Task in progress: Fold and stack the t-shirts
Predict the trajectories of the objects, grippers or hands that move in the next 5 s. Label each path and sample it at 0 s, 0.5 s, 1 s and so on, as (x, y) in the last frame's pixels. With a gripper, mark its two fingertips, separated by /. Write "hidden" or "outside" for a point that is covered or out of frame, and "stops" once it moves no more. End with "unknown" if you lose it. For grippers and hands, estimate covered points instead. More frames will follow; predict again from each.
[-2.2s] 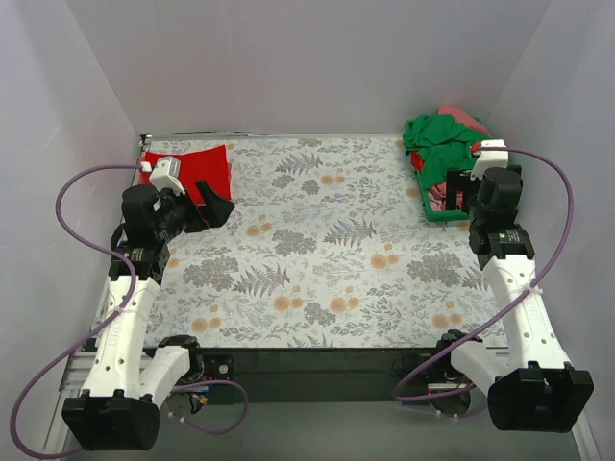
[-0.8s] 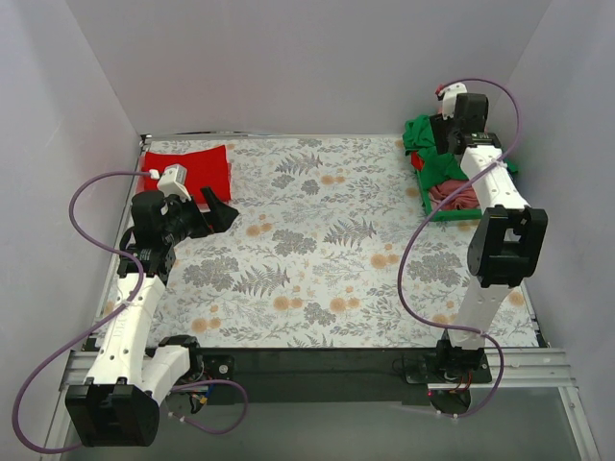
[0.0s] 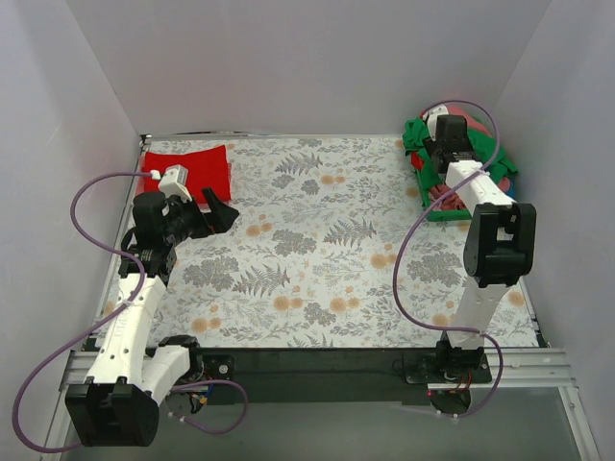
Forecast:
green t-shirt: (454, 152) (454, 152) (452, 149) (435, 156) (402, 196) (377, 225) (358, 229) (349, 242) (343, 250) stops
robot's left gripper: (210, 216)/(238, 211) (211, 217)/(239, 212) (211, 217)/(239, 212) (207, 215)/(236, 210) (206, 216)/(235, 211) (206, 216)/(236, 210) (211, 216)/(239, 211) (216, 219)/(242, 215) (217, 224)/(244, 219) (236, 234)/(259, 229) (287, 238)/(311, 243)
robot's right gripper: (450, 161)/(469, 153) (452, 162)/(452, 162) (456, 137)/(456, 137) (412, 111)/(412, 111) (361, 168)/(361, 168) (346, 180)/(346, 180) (346, 157)/(346, 157) (308, 198)/(308, 198) (313, 235)/(320, 212) (364, 250)/(375, 228) (377, 260)/(388, 239)

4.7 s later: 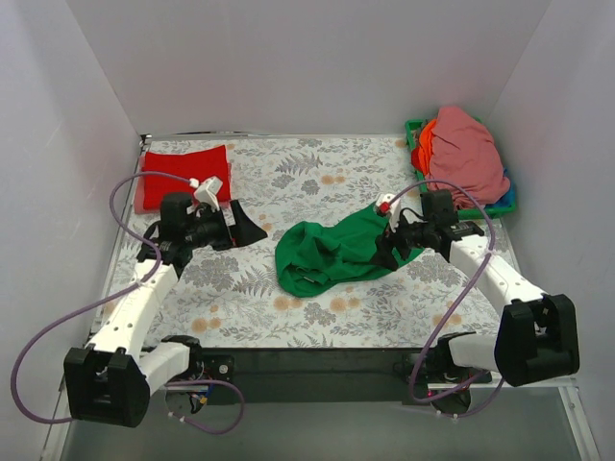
green t-shirt: (343, 251) (343, 251) (343, 251) (343, 251) (343, 251) (334, 214) (332, 203) (334, 233) (332, 250) stops
robot's left gripper: (245, 238)/(267, 234) (300, 235)/(323, 245) (326, 235)/(339, 260) (321, 239)/(322, 240) (302, 229)/(304, 231) (249, 193)/(252, 194) (166, 178)/(168, 181) (231, 184)/(233, 184) (204, 224)/(229, 206) (284, 227)/(304, 236) (331, 241)/(344, 261)
robot's right gripper: (369, 260)/(379, 239) (378, 260)/(389, 241) (381, 259)/(393, 240) (388, 258)/(401, 245) (380, 249)/(380, 249) (406, 156)/(406, 156) (477, 101)/(477, 101) (378, 129)/(378, 129) (349, 186)/(361, 177) (373, 236)/(381, 223) (395, 242)/(404, 232)

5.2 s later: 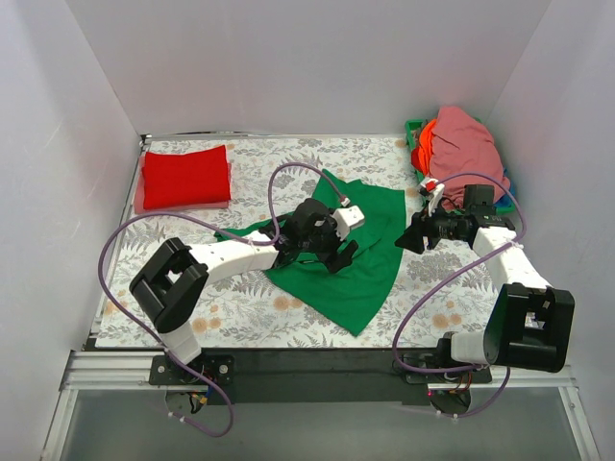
green t-shirt: (332, 250) (332, 250) (332, 250) (332, 250) (332, 250) (332, 250) (331, 249) (330, 248) (327, 246) (320, 245) (317, 246)
robot's left gripper: (339, 242)/(352, 263) (342, 246)/(354, 267) (349, 247)/(361, 267) (362, 241)/(373, 258) (365, 235)/(375, 247) (367, 235)/(370, 238) (369, 228)/(370, 230) (340, 203)/(342, 205) (280, 181)/(282, 181) (248, 178)/(250, 179) (244, 179)/(246, 180)
robot's right gripper: (395, 242)/(404, 231) (395, 242)/(404, 231) (395, 242)/(404, 231) (396, 242)/(405, 232) (397, 242)/(407, 232) (398, 241)/(408, 232) (398, 242)/(408, 233) (399, 247)/(409, 240) (395, 236)/(407, 230) (394, 229)/(403, 225) (383, 226)/(387, 224)

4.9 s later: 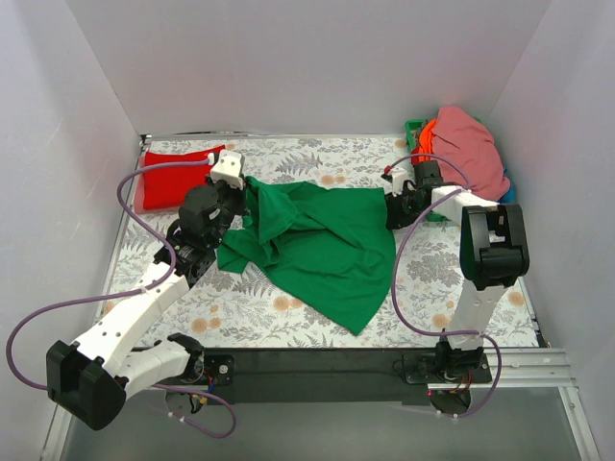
green t-shirt: (317, 246) (313, 245) (313, 245) (313, 245) (312, 243) (283, 182) (270, 183) (316, 240) (312, 265) (301, 256) (300, 252)
robot's left gripper: (244, 178)/(247, 179) (243, 181)/(246, 181) (242, 181)/(244, 181) (242, 176)/(244, 177) (239, 174)/(241, 174) (182, 124)/(185, 124) (13, 128)/(18, 130) (155, 145)/(158, 146) (203, 199)/(205, 198) (201, 190)/(203, 188) (183, 194)/(201, 177)
robot's right gripper: (387, 227)/(390, 226) (382, 216)/(392, 212) (376, 200)/(387, 195) (373, 197)/(379, 194) (378, 193)/(378, 193) (420, 108)/(420, 108) (523, 64)/(523, 64) (457, 103)/(457, 103) (390, 171)/(390, 171) (383, 157)/(383, 157) (377, 152)/(379, 151)

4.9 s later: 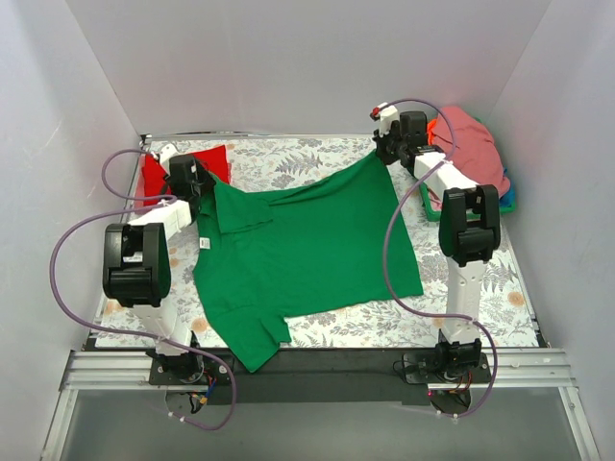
green t-shirt: (300, 252) (299, 252) (299, 252) (299, 252) (303, 259) (310, 283) stops
robot's left gripper: (193, 186)/(206, 176) (175, 201)/(197, 182) (203, 214)/(225, 199) (240, 235)/(258, 224) (272, 298)/(290, 293) (280, 347)/(296, 344) (274, 292)/(299, 286) (224, 258)/(237, 244) (223, 263)/(232, 251) (221, 270)/(229, 259) (223, 266)/(226, 263)
robot's right gripper: (378, 153)/(378, 153) (379, 152)/(387, 147) (366, 211)/(370, 204) (390, 274)/(393, 266) (396, 275)/(398, 270) (417, 306)/(417, 301) (400, 267)/(400, 259) (374, 257)/(376, 250) stops

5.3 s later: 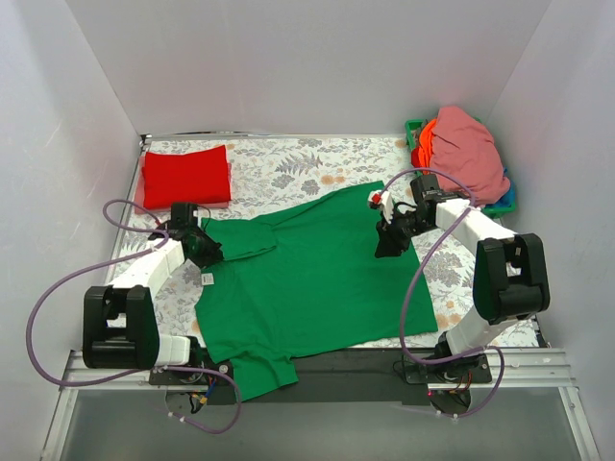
robot's left gripper: (220, 258)/(221, 257) (219, 241)/(220, 240) (223, 236)/(224, 234) (223, 229)/(224, 227) (223, 214)/(224, 212) (223, 198)/(224, 196) (216, 186)/(217, 184) (214, 186)/(215, 184) (214, 200)/(215, 198) (217, 215)/(219, 213) (221, 225)/(222, 223)
robot's right gripper: (375, 255)/(377, 249) (374, 183)/(382, 177) (377, 181)/(385, 175) (377, 182)/(384, 178) (379, 182)/(379, 182) (384, 178)/(384, 178) (386, 163)/(386, 163) (389, 171)/(389, 171) (395, 183)/(395, 183) (399, 192)/(399, 192) (403, 201)/(403, 201)

